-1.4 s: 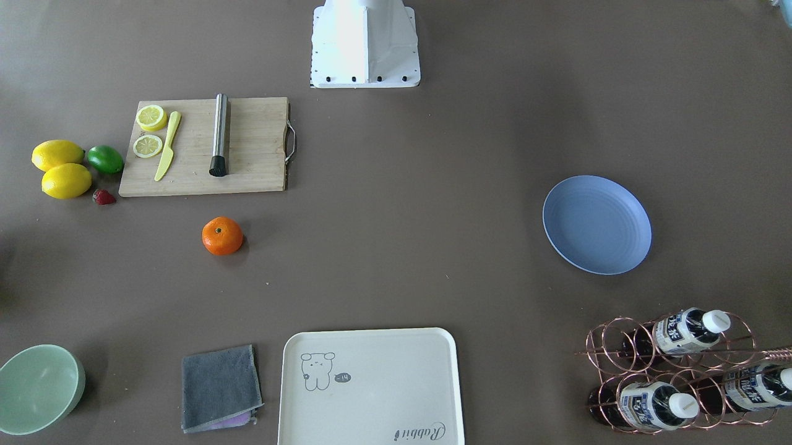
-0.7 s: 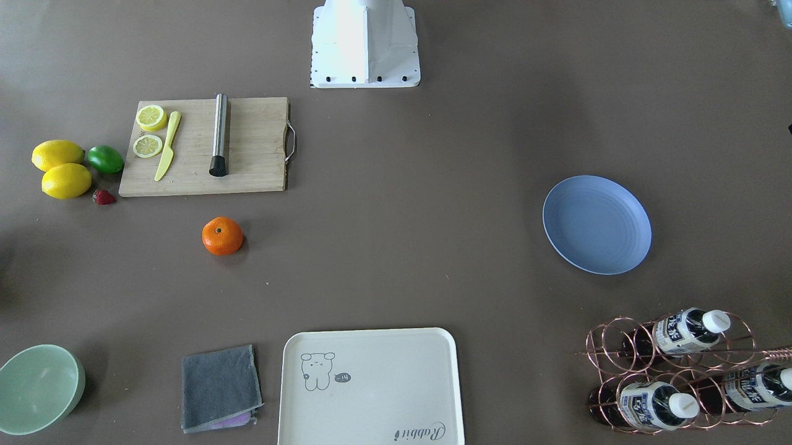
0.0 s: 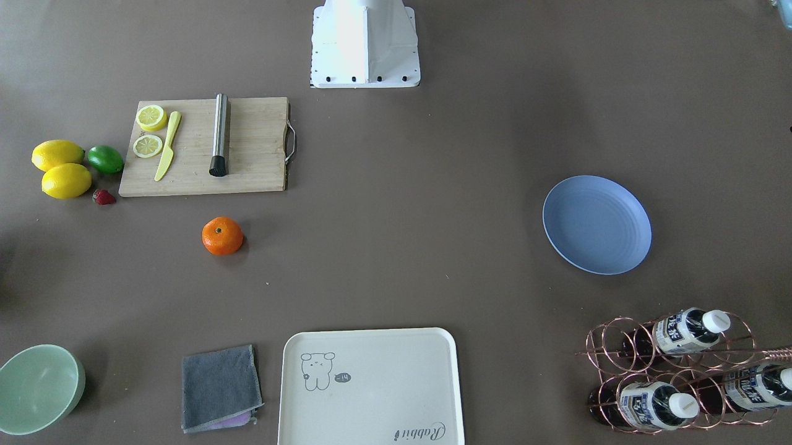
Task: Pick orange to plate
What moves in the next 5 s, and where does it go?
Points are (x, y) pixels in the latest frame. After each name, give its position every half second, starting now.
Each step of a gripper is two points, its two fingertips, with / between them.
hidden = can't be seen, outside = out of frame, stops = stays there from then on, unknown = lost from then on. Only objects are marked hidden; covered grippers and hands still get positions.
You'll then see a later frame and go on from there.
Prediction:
robot's left gripper: outside outside outside outside outside outside outside outside outside/(790, 153) outside/(778, 165) (747, 208)/(705, 202)

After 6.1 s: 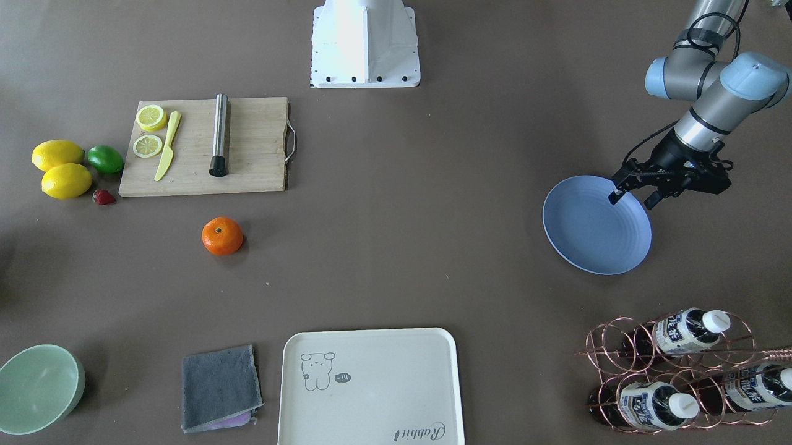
blue plate: (596, 225) (596, 225) (596, 217) (595, 207) (550, 206) (483, 208) (424, 211) (399, 214) (374, 217) (359, 219) (359, 219)
robot's left gripper: (645, 207)/(611, 202) (650, 209)/(615, 205) (636, 212)/(625, 211) (634, 208)/(632, 208) (642, 199)/(640, 199) (566, 202)/(564, 202) (463, 202)/(461, 202) (412, 203)/(410, 203) (409, 207)/(408, 207) (420, 200)/(394, 201) (430, 199)/(392, 201)
robot's right gripper: outside outside outside outside outside (13, 184)/outside (131, 205)/(77, 208) (196, 216)/(146, 217) (210, 212)/(162, 213) (223, 219)/(176, 219) (237, 237)/(192, 238)

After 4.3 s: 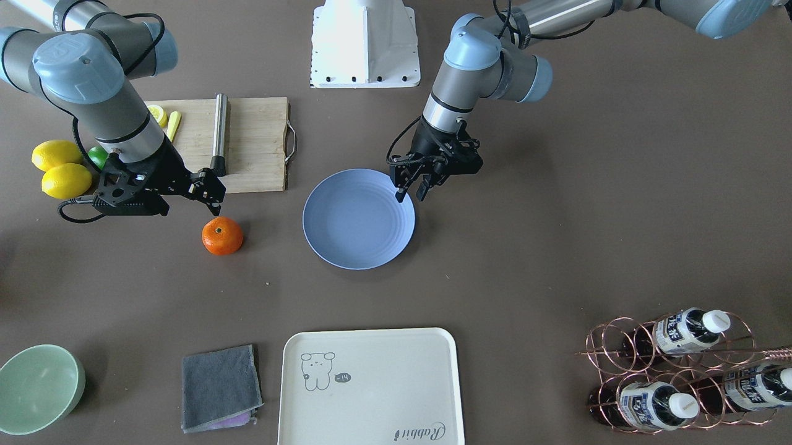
orange: (223, 236) (223, 236) (238, 232) (255, 228) (279, 224) (316, 222) (353, 220) (357, 219) stops
robot's left gripper: (416, 202)/(398, 203) (429, 199)/(391, 200) (431, 200)/(393, 202) (433, 202)/(394, 203) (496, 215)/(454, 211) (579, 226)/(534, 220) (608, 232)/(562, 228) (608, 232)/(562, 228) (669, 216)/(622, 210) outside/(763, 170) outside
robot's right gripper: (217, 213)/(170, 213) (234, 231)/(188, 232) (239, 239)/(196, 239) (249, 234)/(214, 235) (315, 218)/(278, 218) (363, 215)/(328, 216) (373, 222)/(339, 224) (383, 215)/(340, 218) (367, 174)/(318, 176) (246, 166)/(189, 166) (39, 189)/outside

